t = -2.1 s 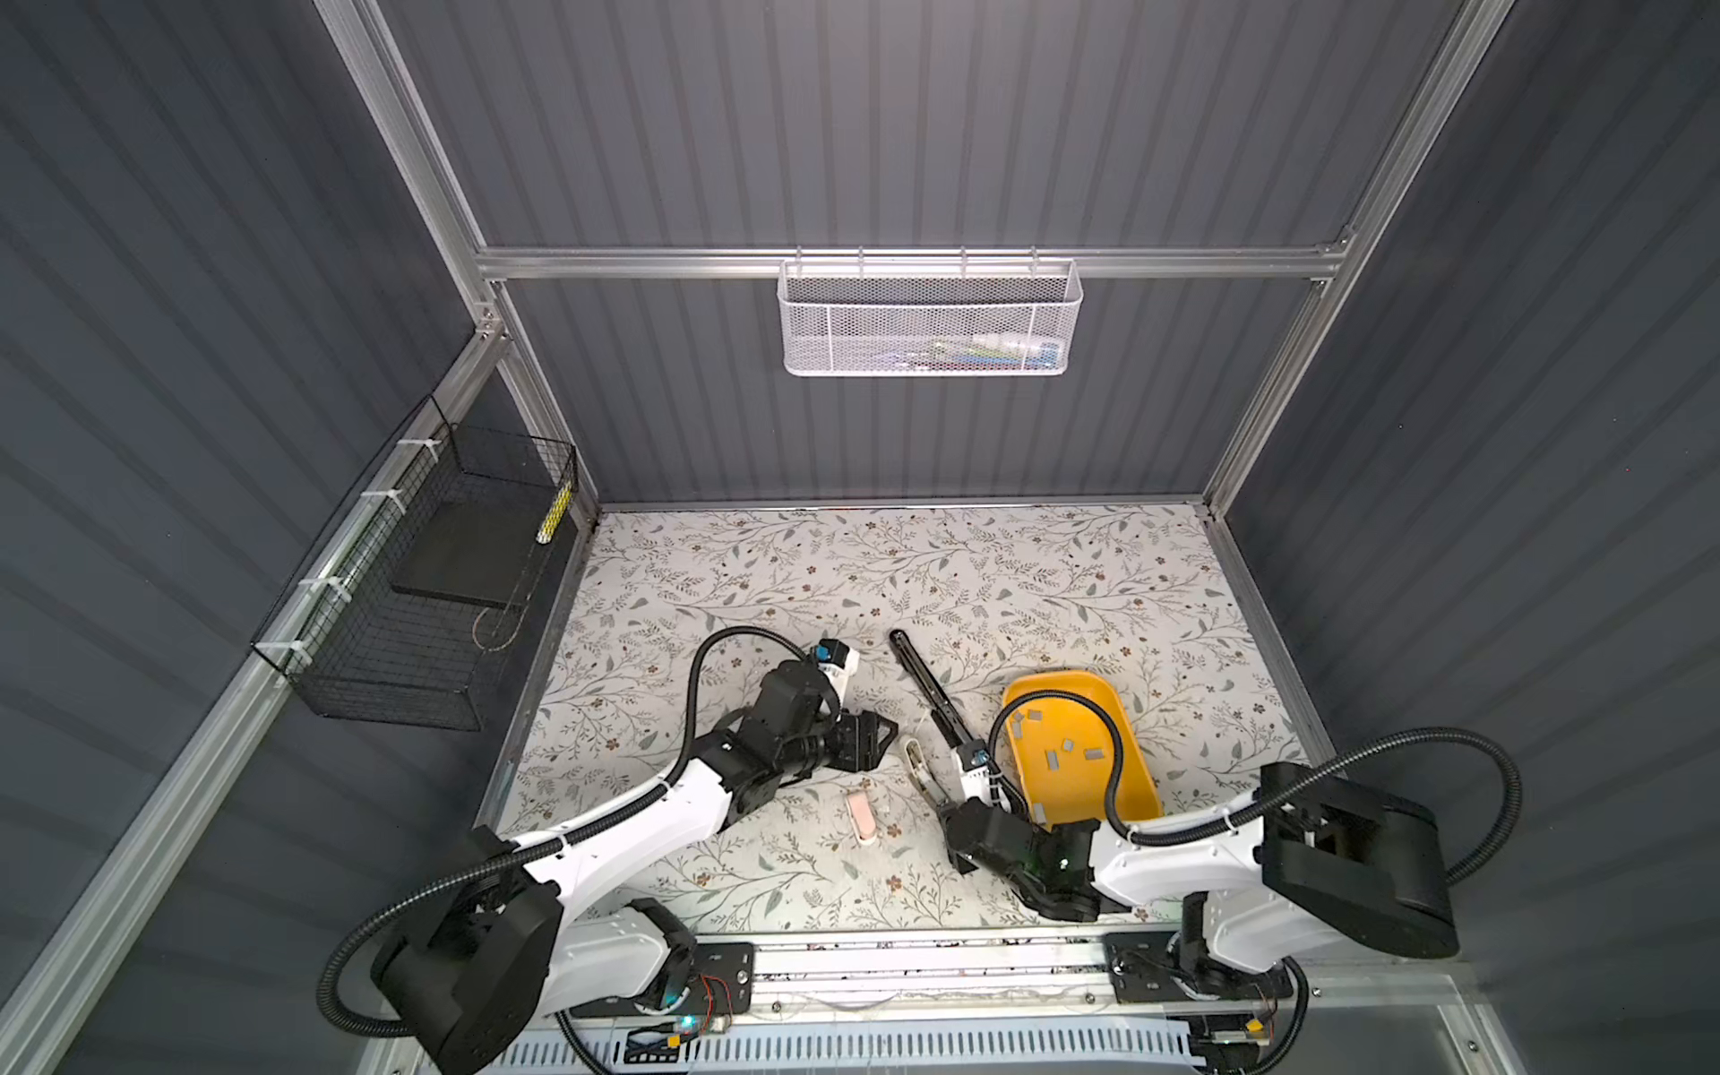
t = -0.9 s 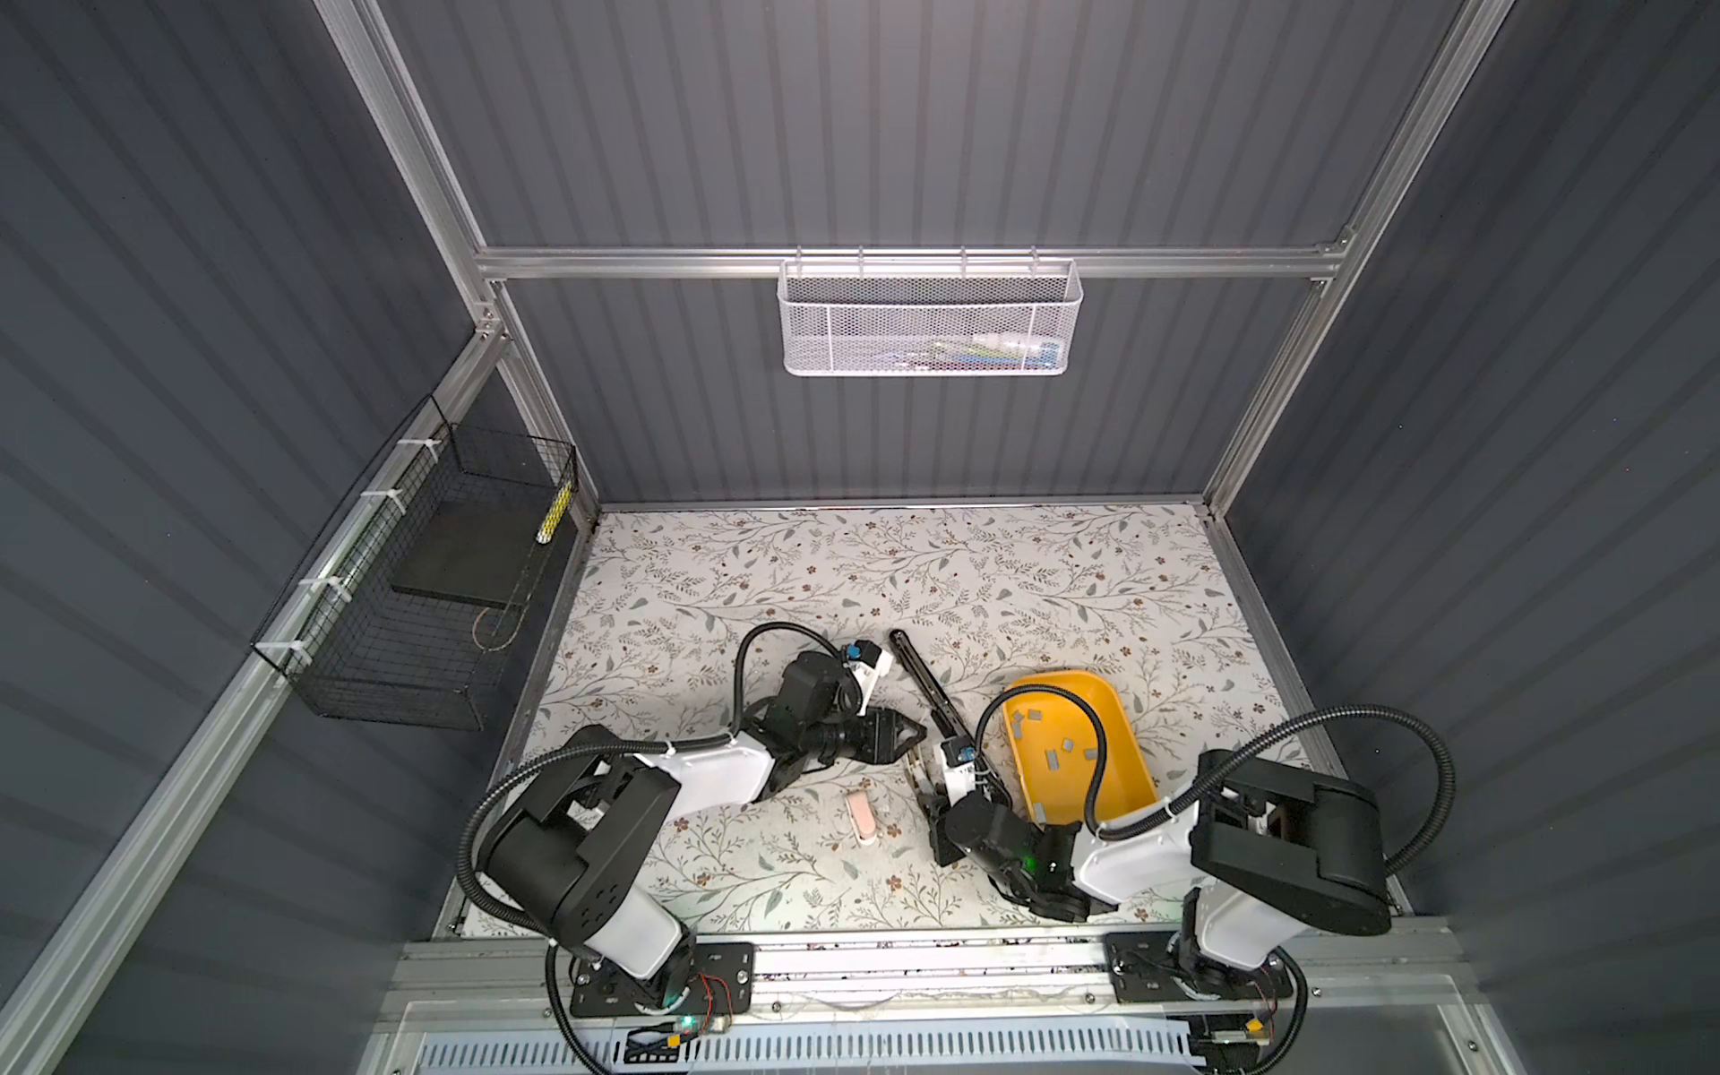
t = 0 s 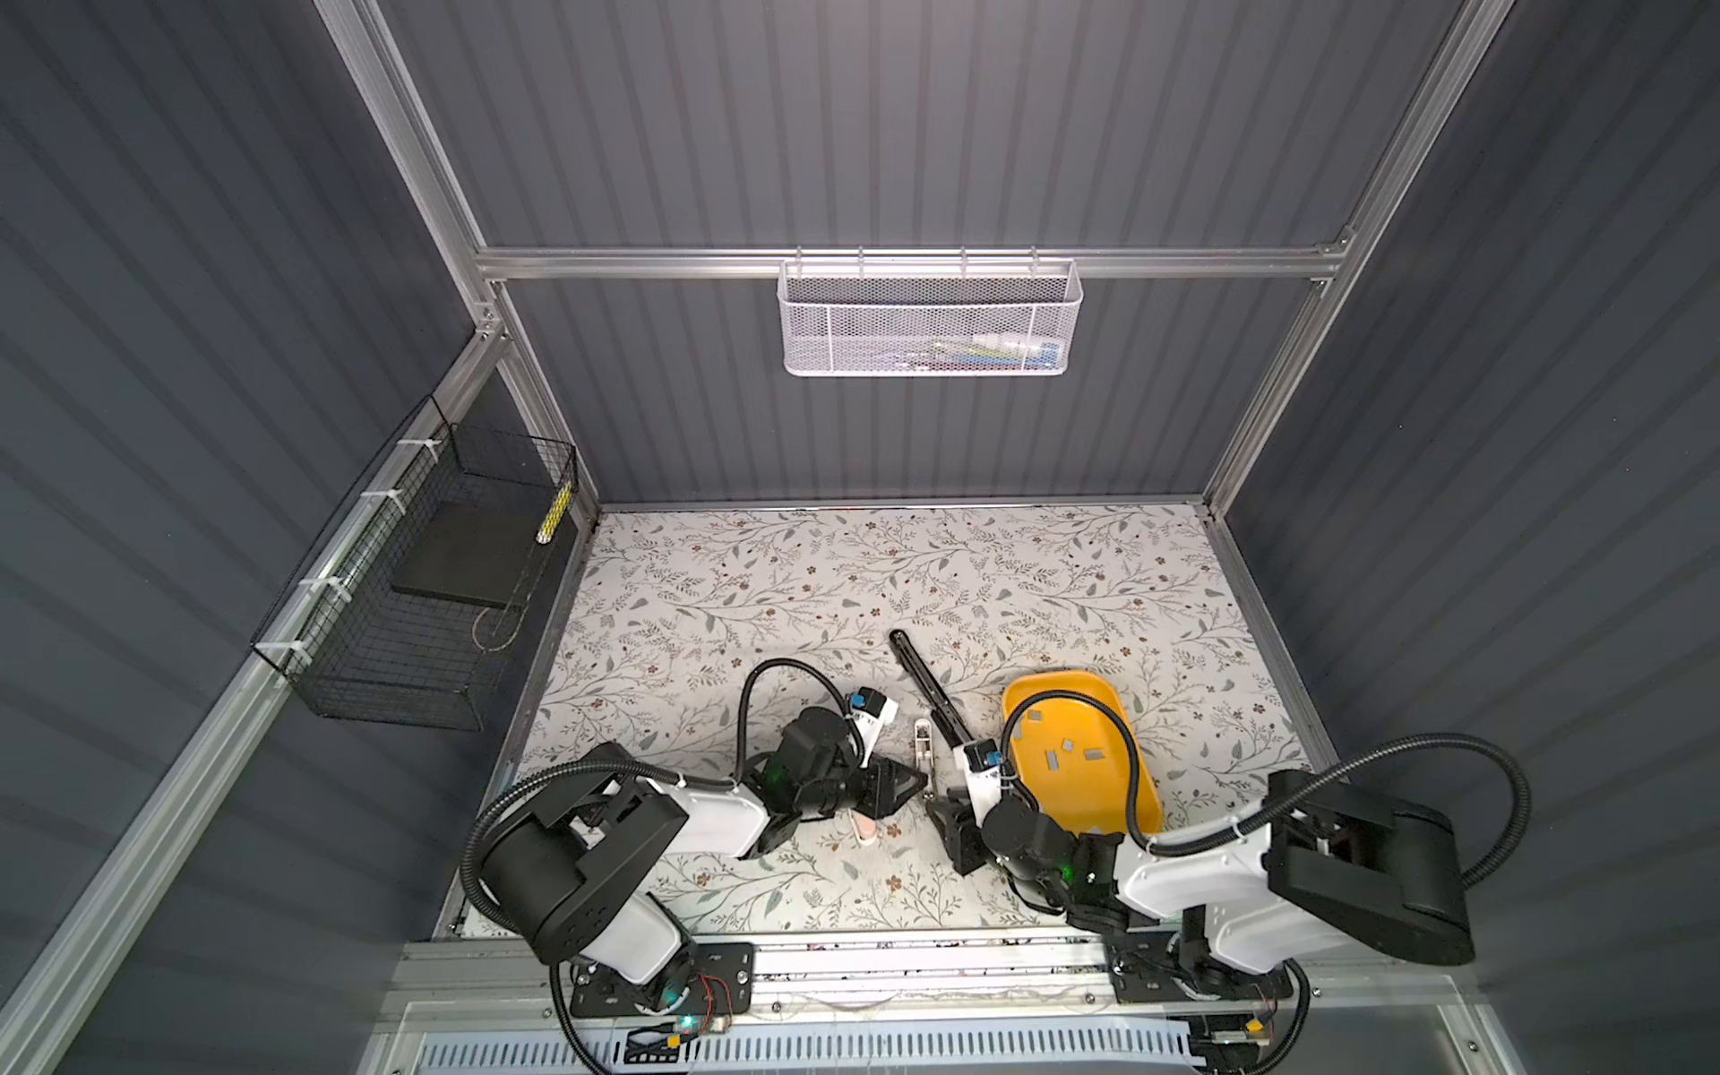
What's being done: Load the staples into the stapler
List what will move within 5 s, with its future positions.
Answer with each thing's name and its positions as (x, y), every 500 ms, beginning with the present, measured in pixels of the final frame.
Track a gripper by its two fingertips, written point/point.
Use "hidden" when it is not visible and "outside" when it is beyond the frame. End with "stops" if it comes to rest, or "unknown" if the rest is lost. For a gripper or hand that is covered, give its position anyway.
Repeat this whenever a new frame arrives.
robot's left gripper: (910, 775)/(927, 782) (887, 749)/(913, 757) (881, 718)/(907, 721) (914, 718)/(932, 722) (927, 770)/(942, 778) (923, 764)/(936, 770) (921, 760)/(934, 766) (921, 760)/(934, 766) (913, 746)/(937, 757) (890, 714)/(928, 724) (879, 704)/(924, 705)
robot's right gripper: (927, 806)/(947, 797) (914, 801)/(943, 788) (914, 796)/(933, 789) (912, 794)/(927, 788) (911, 793)/(926, 788) (927, 803)/(943, 796) (922, 776)/(930, 772) (924, 780)/(929, 778) (930, 777)/(955, 769) (985, 785)/(1028, 779) (963, 759)/(975, 756)

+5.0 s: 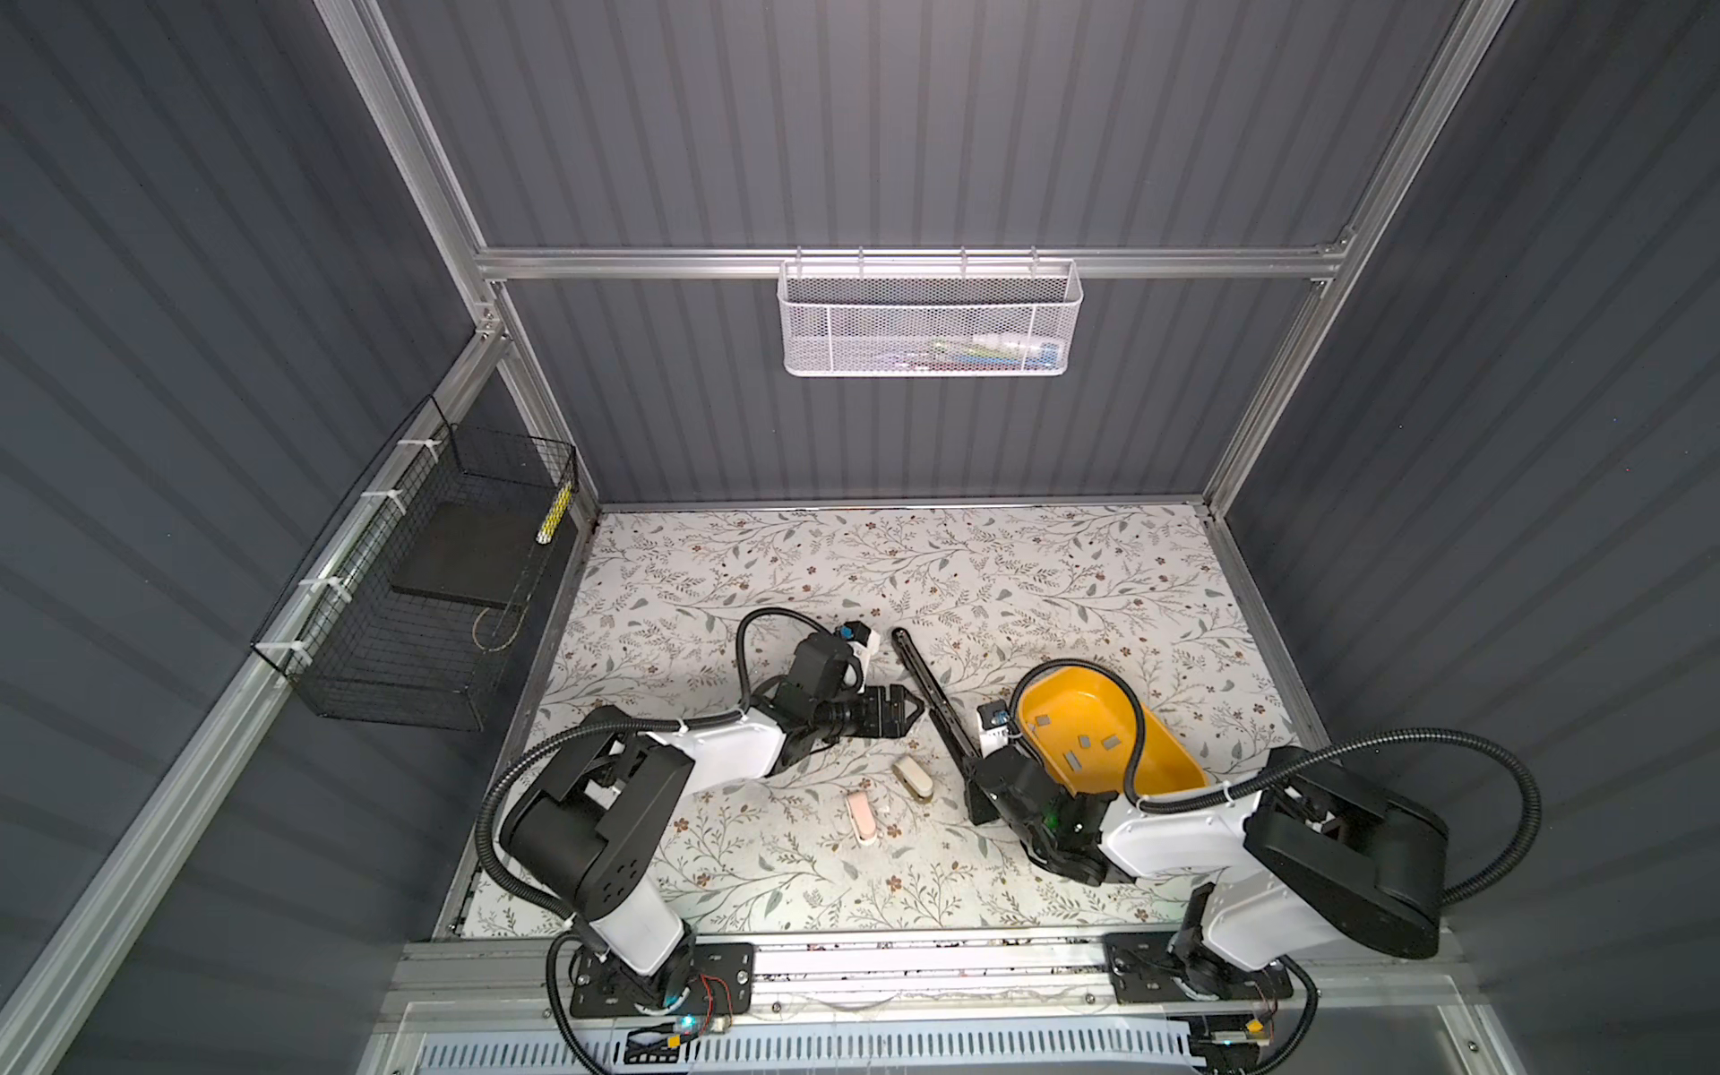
black stapler: (941, 712) (938, 715) (936, 718) (941, 731) (954, 752) stops
robot's left gripper: (879, 705)/(924, 707) (918, 683)/(956, 676) (925, 636)/(945, 634) (937, 683)/(956, 698) (924, 703)/(960, 746) (918, 704)/(956, 755) (923, 683)/(962, 722) (924, 704)/(958, 733) (920, 684)/(961, 713) (687, 641)/(754, 632) (650, 666)/(715, 655)
robot's right gripper: (964, 760)/(979, 756) (955, 764)/(964, 762) (949, 770)/(958, 766) (947, 769)/(956, 765) (947, 769)/(958, 764) (951, 771)/(984, 756) (965, 738)/(992, 728) (969, 751)/(982, 748) (961, 725)/(990, 721) (1148, 653)/(1219, 680) (1121, 628)/(1191, 640)

